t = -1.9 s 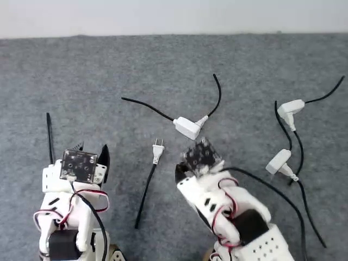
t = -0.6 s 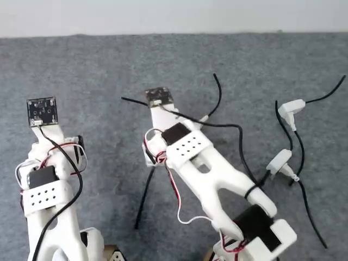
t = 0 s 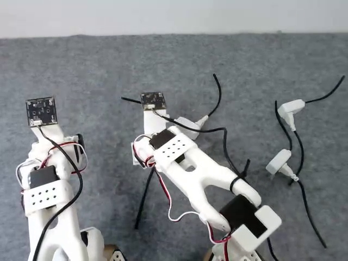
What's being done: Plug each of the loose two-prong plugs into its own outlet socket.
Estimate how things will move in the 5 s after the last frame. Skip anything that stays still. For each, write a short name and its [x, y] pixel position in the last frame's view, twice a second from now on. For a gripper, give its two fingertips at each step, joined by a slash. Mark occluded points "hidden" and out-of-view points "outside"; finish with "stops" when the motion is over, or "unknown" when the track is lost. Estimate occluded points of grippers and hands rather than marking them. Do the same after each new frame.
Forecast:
right gripper: [145, 151]/[164, 147] [144, 153]/[163, 149] [147, 152]/[166, 149] [150, 151]/[168, 149] [151, 151]/[168, 149] [151, 151]/[168, 149] [151, 151]/[169, 149] [154, 151]/[171, 150] [153, 151]/[171, 150] stops

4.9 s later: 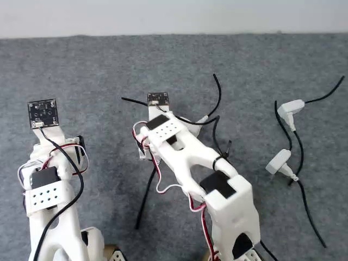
white two-prong plug with black cord: [151, 179] [152, 178] [152, 178] [152, 177] [157, 180] [161, 182] [164, 184] hidden hidden hidden hidden
left gripper: [59, 154]/[82, 148] [59, 154]/[82, 148] [59, 154]/[82, 148] [59, 155]/[82, 149] [59, 155]/[82, 149] [59, 155]/[82, 149] [58, 152]/[81, 146] [54, 144]/[79, 139] [50, 136]/[78, 132] [77, 143]/[107, 149] [105, 151]/[135, 164]
right gripper: [153, 153]/[169, 152] [155, 152]/[167, 152] [156, 151]/[166, 152] [156, 150]/[166, 151] [158, 152]/[168, 152] [159, 153]/[169, 153] [160, 157]/[169, 155] [159, 163]/[166, 158] [157, 168]/[164, 161] [152, 173]/[157, 165] [149, 175]/[154, 165]

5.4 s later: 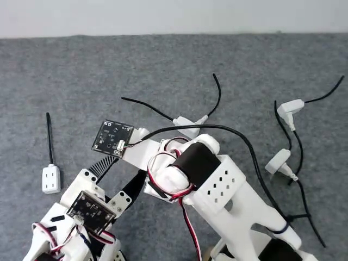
left gripper: [120, 154]/[147, 167] [121, 154]/[147, 166] [121, 154]/[145, 165] [116, 153]/[140, 163] [111, 151]/[135, 161] [107, 148]/[130, 157] [84, 146]/[108, 150] [53, 147]/[76, 144] [48, 152]/[69, 148] [34, 156]/[56, 150] [30, 156]/[53, 149]
right gripper: [151, 172]/[156, 163] [151, 172]/[156, 163] [151, 172]/[156, 163] [151, 172]/[156, 162] [150, 173]/[157, 161] [147, 175]/[157, 159] [144, 168]/[156, 153] [138, 164]/[154, 153] [131, 171]/[149, 165] [131, 163]/[151, 160] [132, 161]/[151, 160]

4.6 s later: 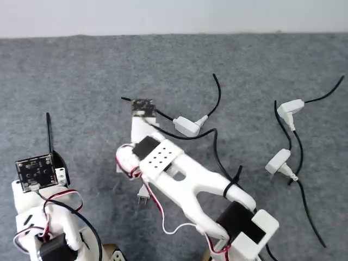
right gripper: [132, 161]/[151, 159] [132, 161]/[151, 161] [130, 167]/[150, 168] [127, 174]/[147, 175] [129, 174]/[148, 177] [131, 175]/[150, 178] [134, 177]/[152, 179] [134, 179]/[153, 180] [132, 179]/[151, 181] [131, 180]/[149, 182] [133, 182]/[150, 184]

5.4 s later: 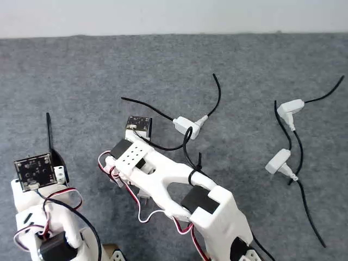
white two-prong plug with black cord: [147, 166] [144, 165] [138, 161] [132, 151] [121, 138] [123, 110] [116, 105] [109, 119] [98, 129] [91, 139] [92, 148]
left gripper: [29, 155]/[52, 148] [29, 155]/[52, 148] [29, 155]/[53, 149] [39, 153]/[62, 147] [59, 147]/[82, 145] [96, 144]/[121, 149] [123, 146]/[145, 159] [131, 149]/[151, 167] [126, 153]/[150, 173] [123, 156]/[146, 177] [127, 160]/[147, 184]
right gripper: [134, 184]/[151, 185] [134, 183]/[145, 184] [132, 180]/[141, 180] [136, 169]/[144, 165] [131, 148]/[138, 140] [133, 121]/[140, 114] [130, 120]/[136, 112] [126, 134]/[132, 125] [122, 144]/[127, 133] [121, 154]/[125, 142] [120, 161]/[125, 150]

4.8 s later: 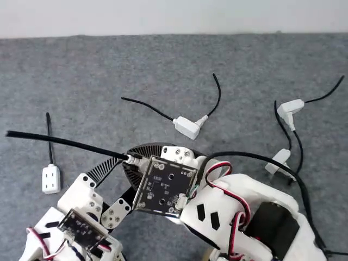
white two-prong plug with black cord: [94, 149] [98, 155] [115, 169] [130, 176] [146, 184] [163, 196] [157, 190] [114, 161] [81, 138] [63, 125] [63, 120]
left gripper: [125, 156]/[144, 177] [127, 159]/[150, 181] [126, 154]/[153, 172] [128, 153]/[152, 173] [129, 150]/[152, 170] [126, 146]/[152, 161] [81, 132]/[109, 134] [22, 153]/[39, 154] outside outside outside
right gripper: [123, 164]/[127, 152] [120, 164]/[125, 152] [124, 172]/[128, 160] [128, 176]/[132, 165] [131, 180]/[135, 169] [133, 183]/[137, 171] [131, 171]/[134, 160] [101, 150]/[105, 140] [79, 136]/[83, 127] [68, 128]/[73, 119] [69, 123]/[73, 115]

